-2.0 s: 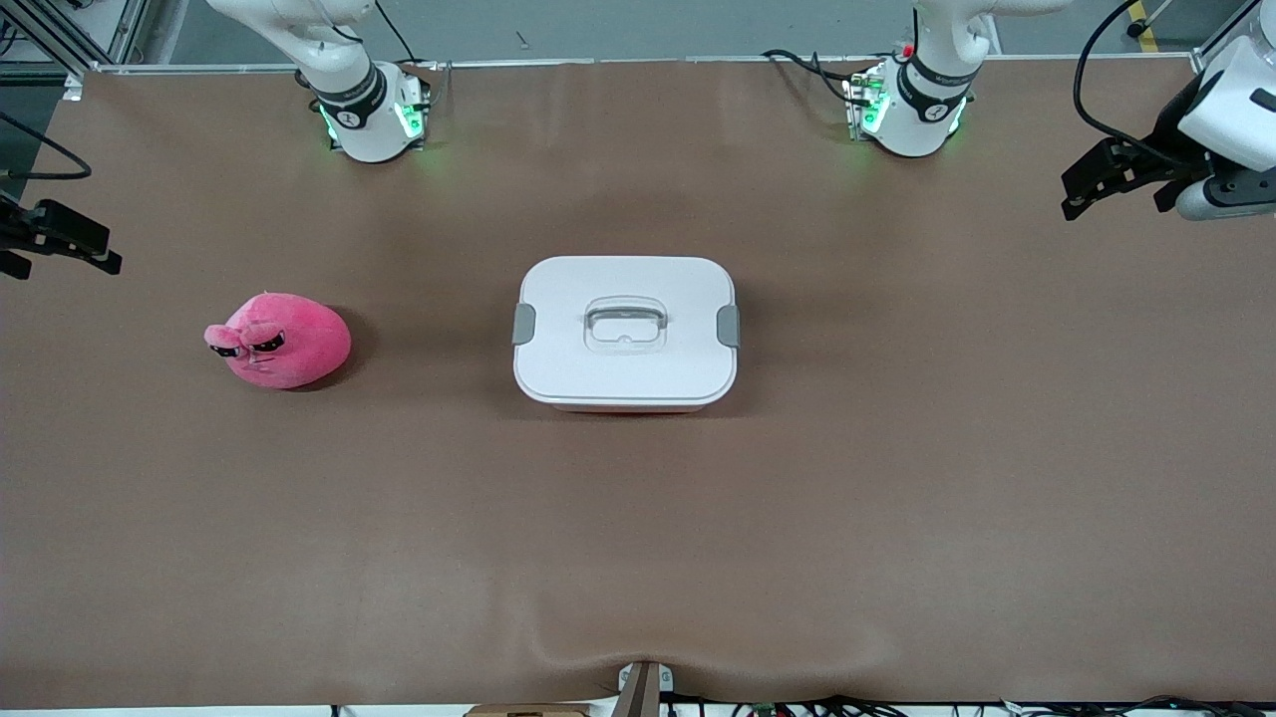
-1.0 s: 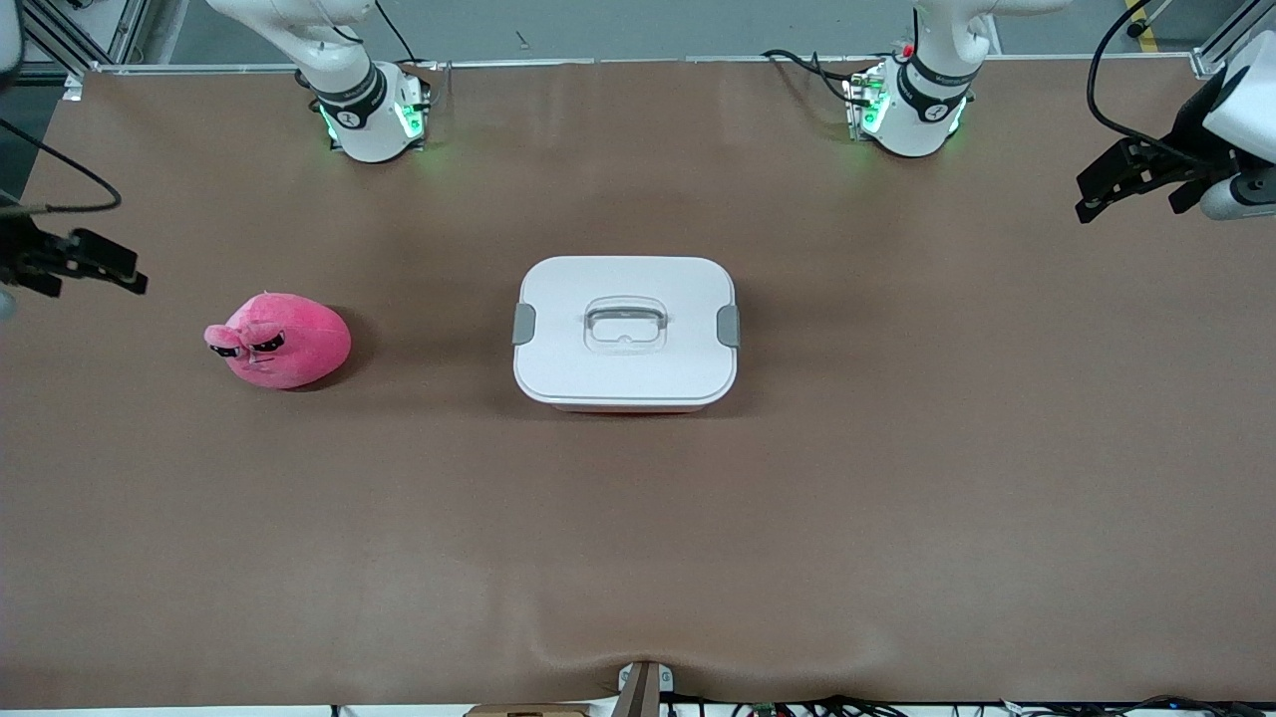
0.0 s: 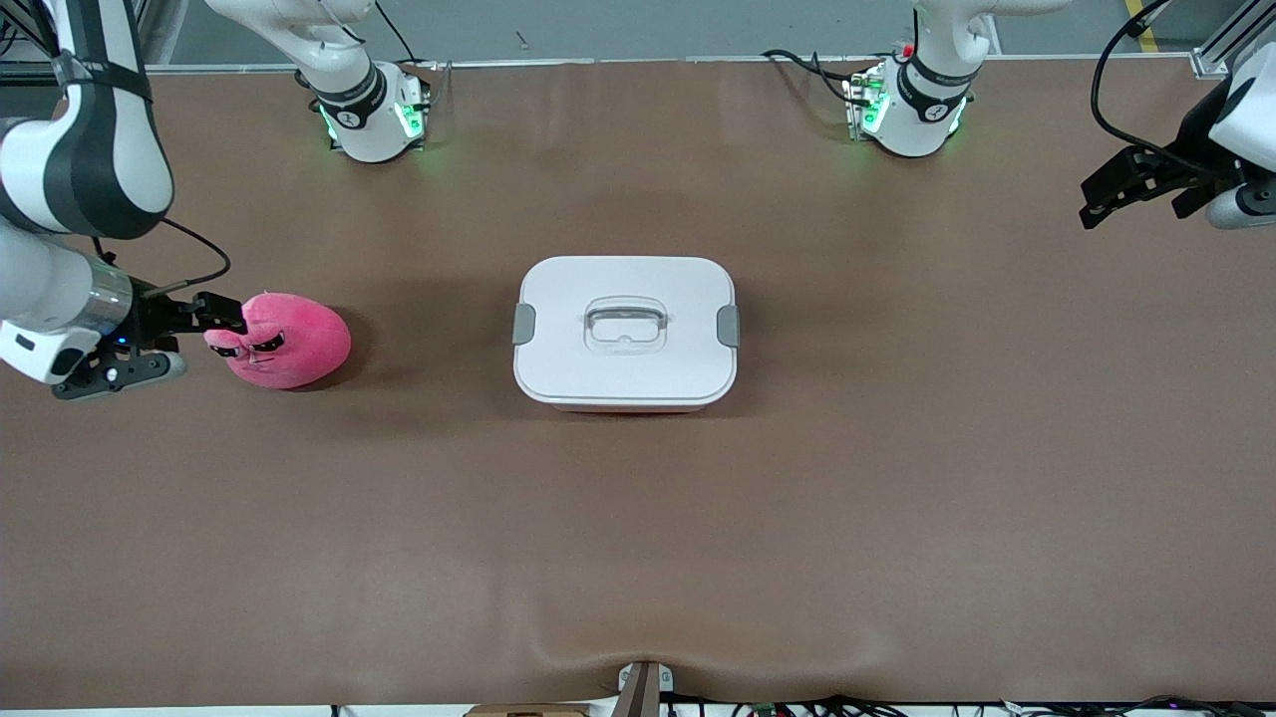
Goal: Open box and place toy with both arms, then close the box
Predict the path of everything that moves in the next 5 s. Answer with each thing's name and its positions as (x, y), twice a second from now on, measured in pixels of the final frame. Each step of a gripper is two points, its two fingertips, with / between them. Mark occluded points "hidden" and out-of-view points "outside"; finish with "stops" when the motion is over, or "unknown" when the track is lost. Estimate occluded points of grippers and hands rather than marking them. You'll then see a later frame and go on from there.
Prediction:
robot's left gripper: (1086, 223)/(1172, 213) (1071, 228)/(1152, 210) (959, 248)/(1024, 214) (831, 276)/(878, 227) (734, 287)/(765, 232) (687, 289)/(705, 235) (670, 294)/(677, 242) (643, 305)/(642, 253) (623, 320)/(623, 271) (616, 325)/(617, 276) (617, 326)/(617, 280)
robot's right gripper: (176, 344)/(240, 327) (202, 344)/(262, 328) (215, 341)/(272, 325) (226, 336)/(275, 323) (232, 335)/(273, 324) (241, 332)/(270, 324) (254, 325)/(257, 324) (225, 316)/(228, 315) (221, 304)/(224, 303) (222, 304)/(225, 303) (231, 307)/(234, 305)

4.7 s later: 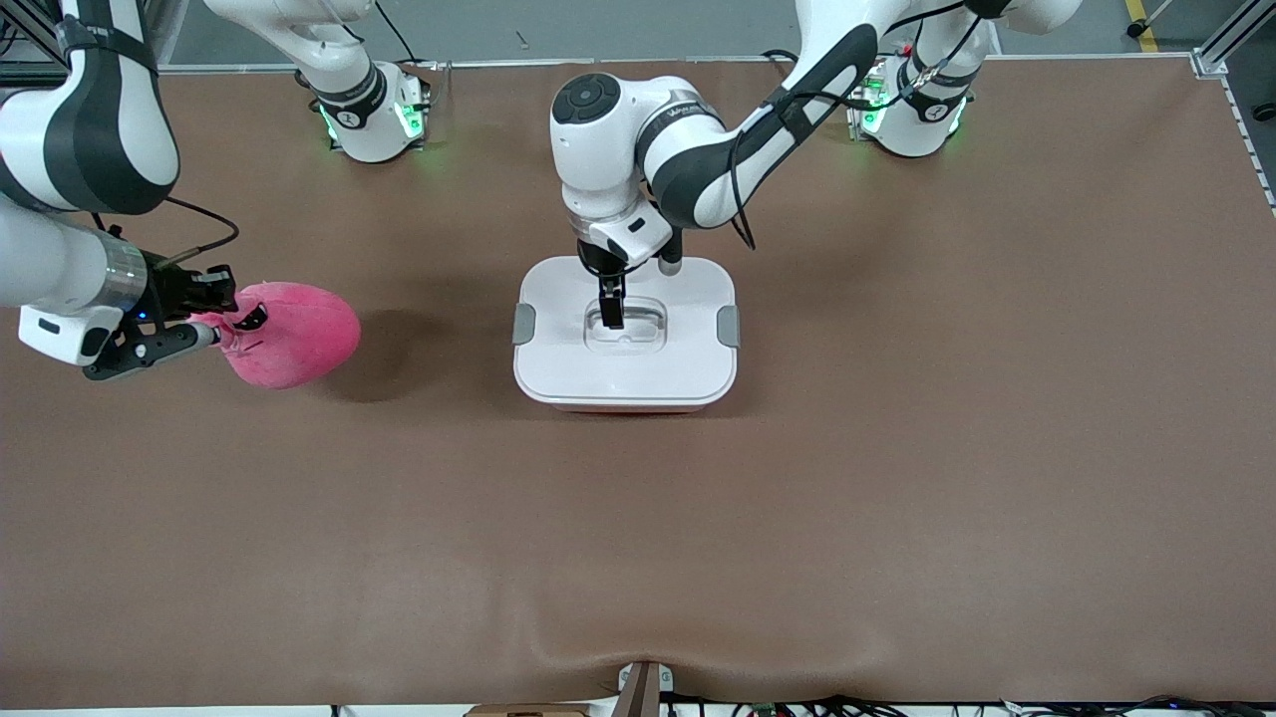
pink plush toy: (285, 335) (285, 337) (285, 340) (287, 340) (291, 338) (297, 334) (332, 323) (412, 314) (499, 322) (538, 326) (548, 327)
white box lid with grey handle: (626, 331) (626, 331) (626, 331) (626, 330) (625, 328) (627, 324) (654, 315) (735, 320) (849, 350) (941, 367) (992, 371)
robot's left gripper: (615, 325)/(616, 277) (617, 325)/(617, 282) (619, 325)/(619, 288) (621, 316)/(621, 306) (620, 316)/(620, 312) (619, 311)/(619, 308) (646, 300)/(645, 296) (734, 310)/(734, 305) (847, 342)/(848, 337) (955, 363)/(957, 358) (1007, 369)/(1009, 365)
robot's right gripper: (228, 306)/(231, 304) (234, 307)/(237, 305) (235, 305)/(238, 303) (238, 306)/(241, 304) (238, 301)/(241, 299) (242, 299)/(245, 298) (284, 286)/(287, 284) (376, 265)/(378, 262) (463, 266)/(466, 263) (536, 269)/(537, 266) (534, 280)/(534, 277)

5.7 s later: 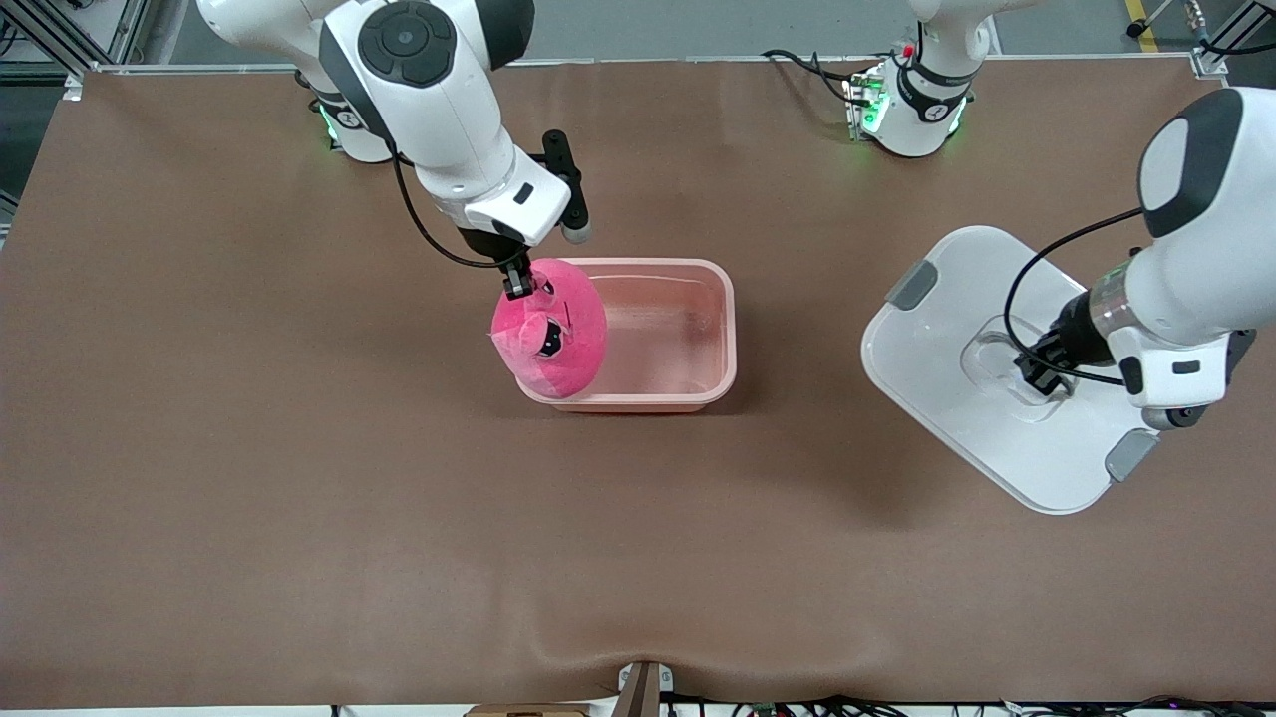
pink plush toy: (548, 329) (552, 330) (583, 330) (650, 339) stops
white box lid with grey handle: (1013, 368) (1030, 352) (1048, 337) (1060, 328) (1059, 323) (1055, 321) (1052, 321) (1051, 321) (1022, 316) (982, 310) (895, 310)
robot's left gripper: (1022, 365)/(1025, 361) (1043, 347)/(1046, 343) (1066, 333)/(1070, 329) (1072, 325)/(1076, 322) (1071, 322)/(1075, 319) (1067, 321)/(1071, 317) (1066, 320)/(1071, 317) (1064, 320)/(1069, 316) (1036, 316)/(1040, 313) (1001, 311)/(1006, 307) (913, 296)/(917, 292)
robot's right gripper: (529, 287)/(528, 284) (529, 288)/(528, 285) (525, 307)/(518, 276) (504, 333)/(491, 271) (414, 351)/(420, 283) (261, 353)/(302, 288) (162, 344)/(218, 289) (91, 313)/(163, 277) (71, 280)/(148, 276) (54, 267)/(130, 273) (52, 261)/(128, 268)

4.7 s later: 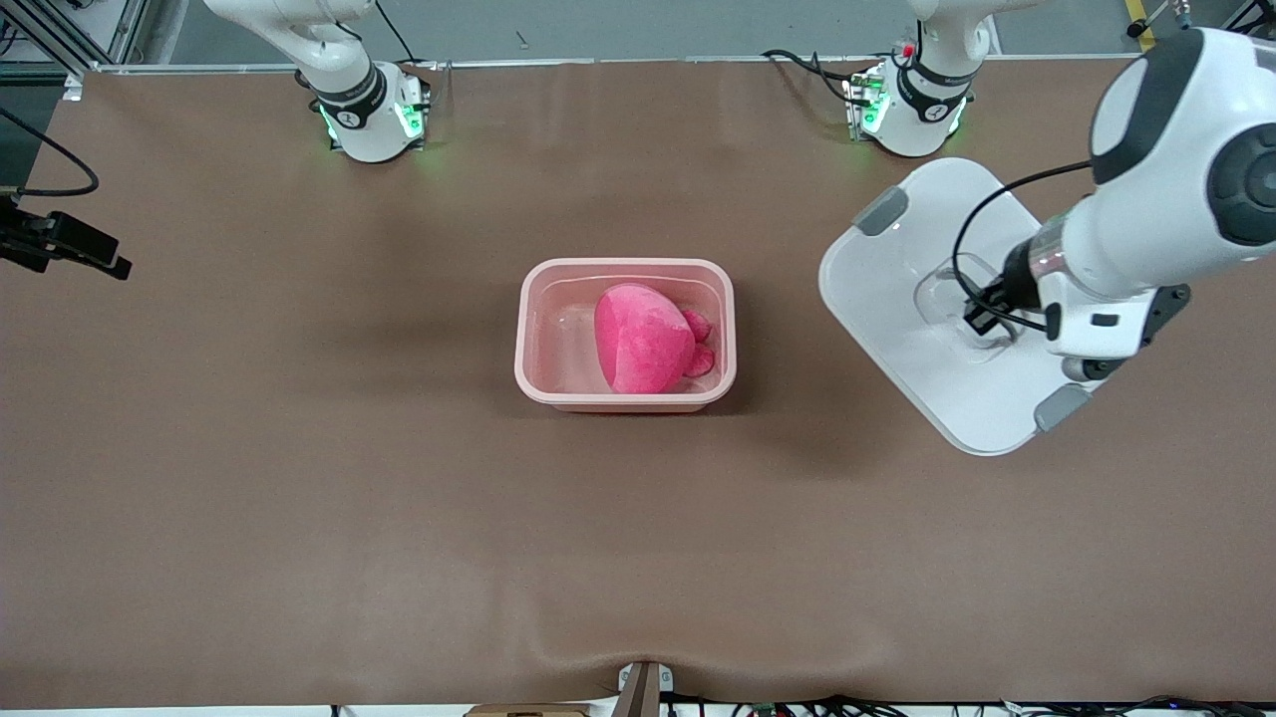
white box lid with grey handle: (963, 307) (852, 311) (755, 319) (697, 330) (658, 333) (635, 327) (627, 327) stops
robot's left gripper: (975, 306)/(980, 302) (859, 297)/(862, 293) (755, 314)/(757, 309) (700, 327)/(700, 323) (650, 321)/(650, 317) (628, 315)/(628, 311) (619, 313)/(620, 309) (620, 316)/(620, 313) stops

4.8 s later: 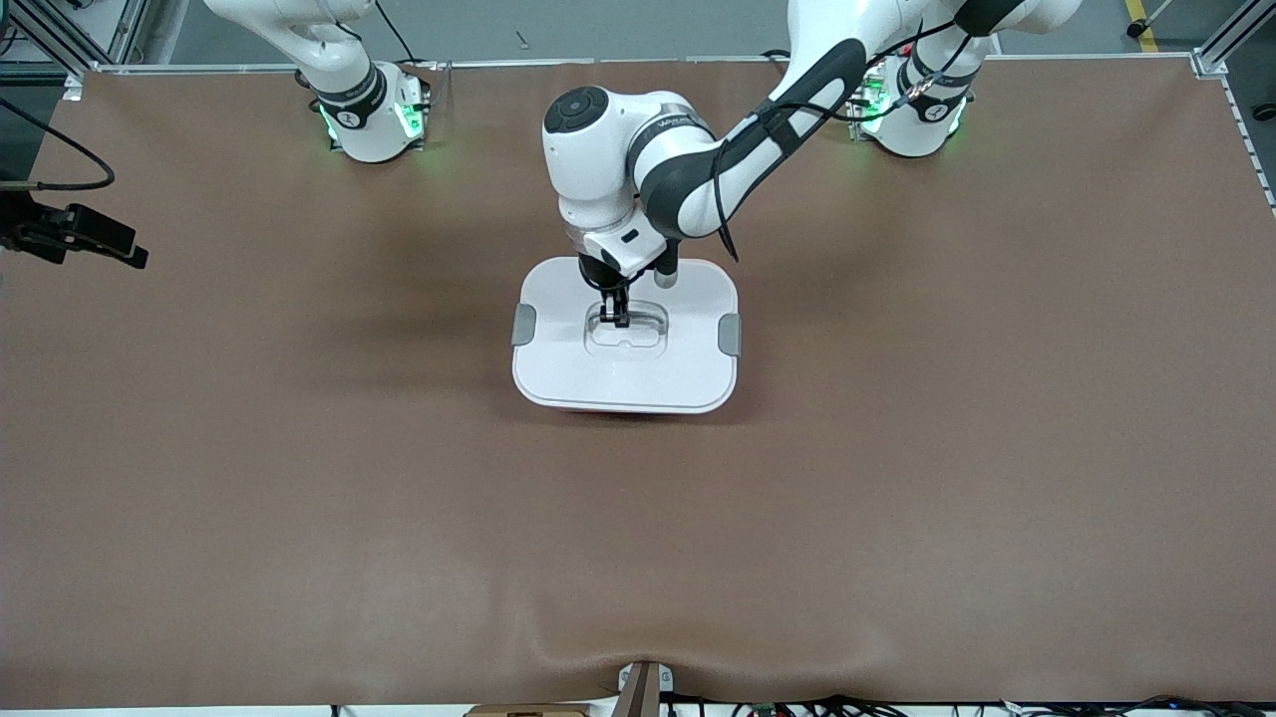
robot's left gripper: (621, 324)/(622, 320) (620, 323)/(621, 319) (620, 323)/(621, 319) (620, 322)/(620, 319) (621, 322)/(622, 319) (621, 322)/(622, 318) (624, 324)/(625, 316) (629, 330)/(635, 290) (679, 332)/(685, 278) (753, 365)/(776, 306) (873, 390)/(916, 338)

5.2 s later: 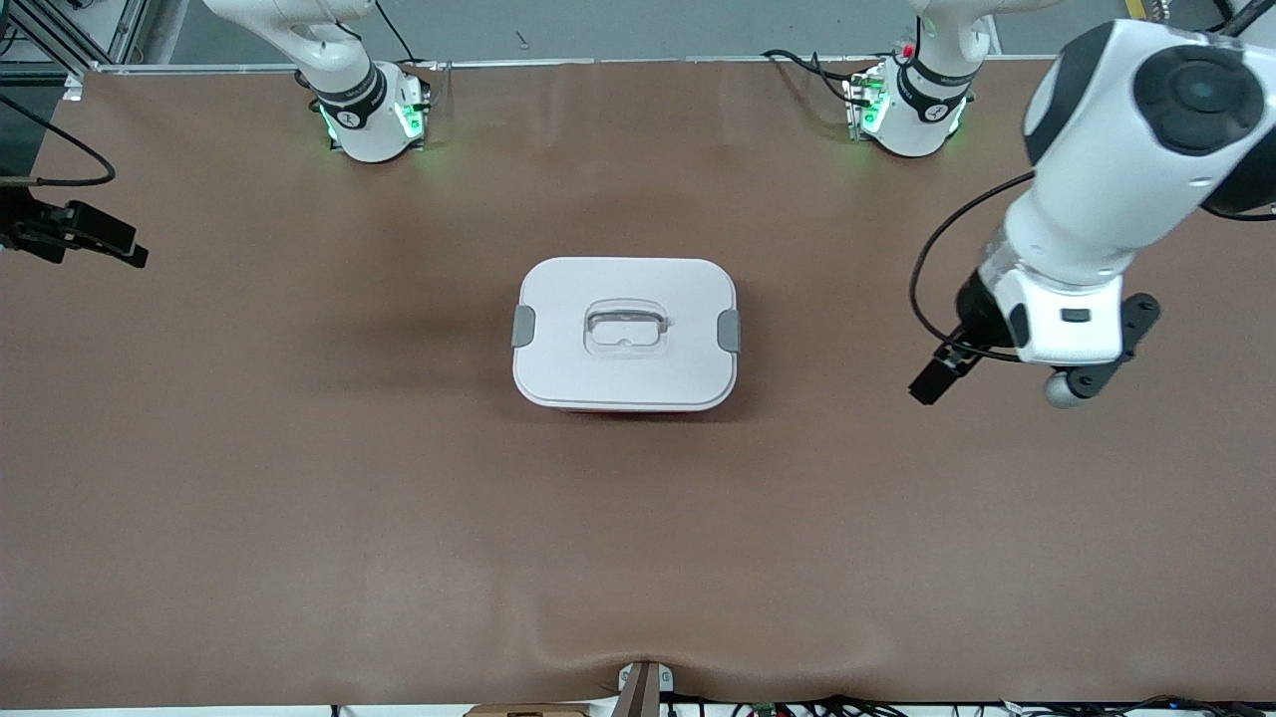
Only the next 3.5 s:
robot's left gripper: (919, 397)/(965, 346) (1013, 338)/(1080, 300) (1078, 254)/(1159, 233) (1077, 191)/(1160, 175) (1100, 197)/(1185, 184) (1102, 246)/(1187, 234) (1101, 253)/(1187, 241) (1087, 240)/(1175, 238)

